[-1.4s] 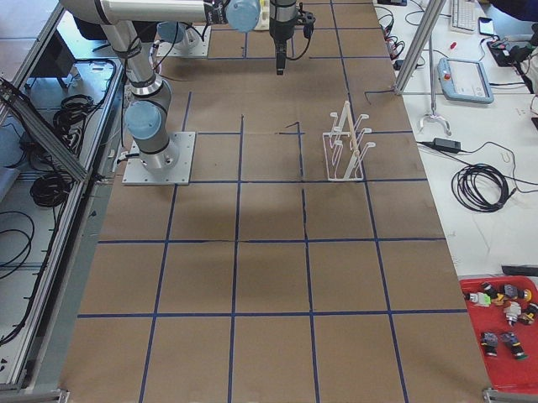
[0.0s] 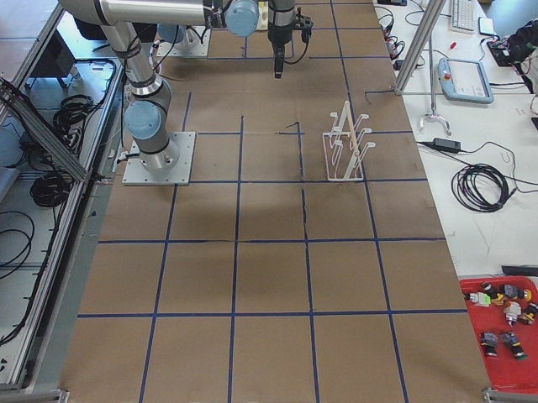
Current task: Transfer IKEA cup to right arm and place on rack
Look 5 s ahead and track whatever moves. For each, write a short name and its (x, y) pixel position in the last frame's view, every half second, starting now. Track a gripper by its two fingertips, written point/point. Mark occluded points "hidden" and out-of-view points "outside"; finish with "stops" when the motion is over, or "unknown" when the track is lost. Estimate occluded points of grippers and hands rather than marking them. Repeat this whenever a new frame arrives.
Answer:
robot's left gripper: outside outside outside outside outside/(286, 1) (286, 4)/(288, 13) (284, 12)/(285, 21) (284, 13)/(285, 21) (284, 17)/(285, 19) (288, 9)/(288, 10) outside
robot's right gripper: (278, 60)/(278, 77) (278, 60)/(278, 77) (278, 61)/(278, 78) (279, 62)/(278, 79) (279, 62)/(278, 79) (279, 62)/(278, 79) (286, 58)/(285, 76) (304, 40)/(299, 62) (313, 24)/(306, 49) (313, 15)/(305, 41) (308, 14)/(301, 40)

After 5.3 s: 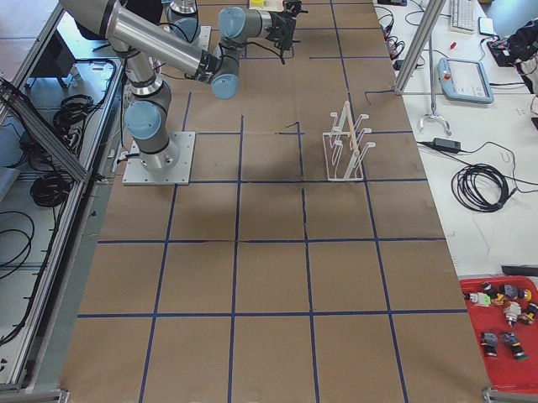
light blue cup: hidden hidden hidden (341, 1) (333, 7) (324, 14) (314, 22) (314, 24) stops
robot's left gripper: outside outside outside outside (322, 9)/(322, 9) (309, 20)/(309, 20) (306, 23)/(305, 23) stops
robot's right gripper: (307, 14)/(300, 40) (307, 13)/(300, 38) (308, 12)/(301, 38) (309, 16)/(299, 40) (307, 23)/(295, 44) (308, 26)/(295, 46) (313, 29)/(300, 48) (319, 28)/(306, 47) (322, 24)/(308, 43) (325, 20)/(311, 39) (326, 19)/(312, 38)

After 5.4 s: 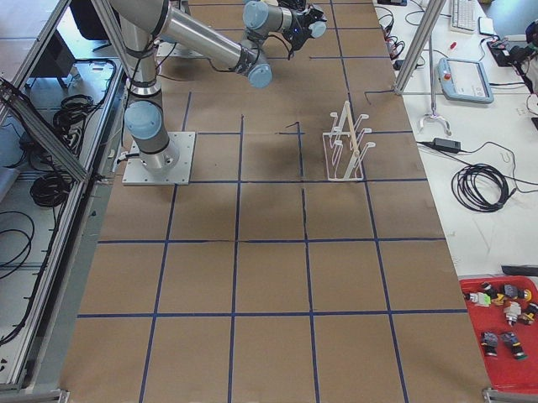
light blue cup: (316, 28) (316, 28) (317, 28) (319, 30) (331, 43) (344, 56) (359, 71) (372, 85) (377, 96) (375, 105) (368, 117)
robot's left gripper: (306, 22)/(305, 23) (306, 22)/(305, 23) (311, 20)/(301, 22) (315, 8)/(297, 13) outside outside outside/(323, 6) outside/(314, 3) outside outside outside
robot's right gripper: (326, 21)/(314, 36) (325, 22)/(315, 35) (325, 22)/(315, 35) (326, 22)/(316, 36) (341, 32)/(333, 49) (351, 46)/(347, 65) (364, 66)/(365, 83) (378, 79)/(381, 94) (382, 89)/(386, 104) (381, 98)/(384, 112) (377, 101)/(380, 116)

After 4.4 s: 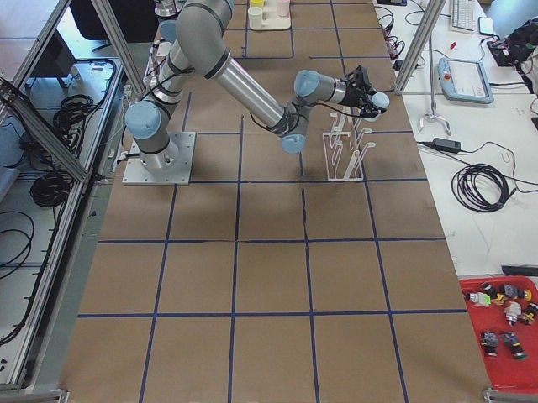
light blue cup: (377, 103) (369, 115) (363, 124) stops
cream white cup: (256, 18) (256, 18) (256, 18) (256, 18) (256, 18) (256, 16) (256, 12) (256, 8) (260, 5) (265, 3) hidden
robot's left gripper: outside outside outside outside outside/(258, 9) (258, 8)/(257, 17) (258, 12)/(258, 21) (257, 14)/(257, 19) (259, 14)/(259, 14) outside outside
robot's right gripper: (381, 97)/(385, 111) (377, 101)/(380, 116) (375, 96)/(379, 116) (376, 81)/(381, 102) (366, 57)/(370, 80) (348, 34)/(349, 61) (331, 22)/(327, 51) (323, 17)/(316, 44) (323, 18)/(313, 42) stops

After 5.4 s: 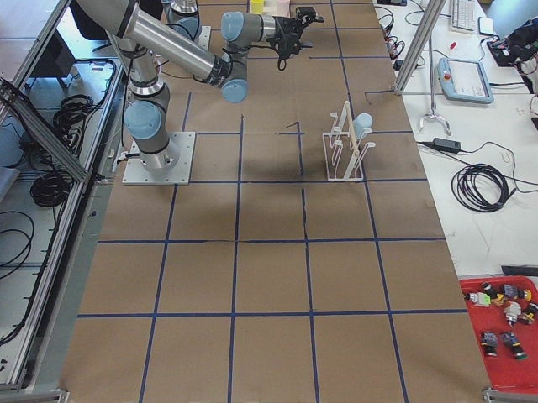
cream white cup: hidden hidden hidden (341, 6) (331, 13) (320, 20) (316, 24) stops
robot's left gripper: outside outside outside (333, 3)/(333, 3) (318, 14)/(318, 14) (310, 20)/(309, 20) stops

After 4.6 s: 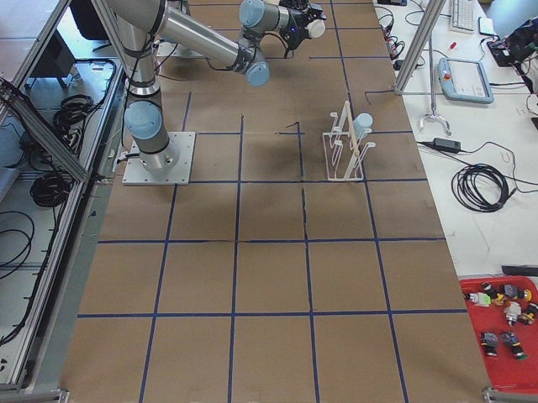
cream white cup: (315, 27) (316, 26) (316, 26) (318, 27) (333, 41) (348, 56) (363, 80) (378, 105) (387, 124) (383, 131) (378, 139)
robot's left gripper: (306, 21)/(305, 21) (306, 21)/(305, 21) (312, 18)/(300, 19) (318, 10)/(300, 13) outside outside outside outside outside outside outside
robot's right gripper: (325, 20)/(312, 37) (324, 21)/(314, 34) (324, 20)/(314, 34) (327, 19)/(317, 32) (343, 30)/(334, 46) (358, 49)/(352, 68) (368, 80)/(364, 99) (383, 101)/(382, 118) (396, 120)/(396, 136) (392, 128)/(392, 145) (384, 132)/(384, 148)

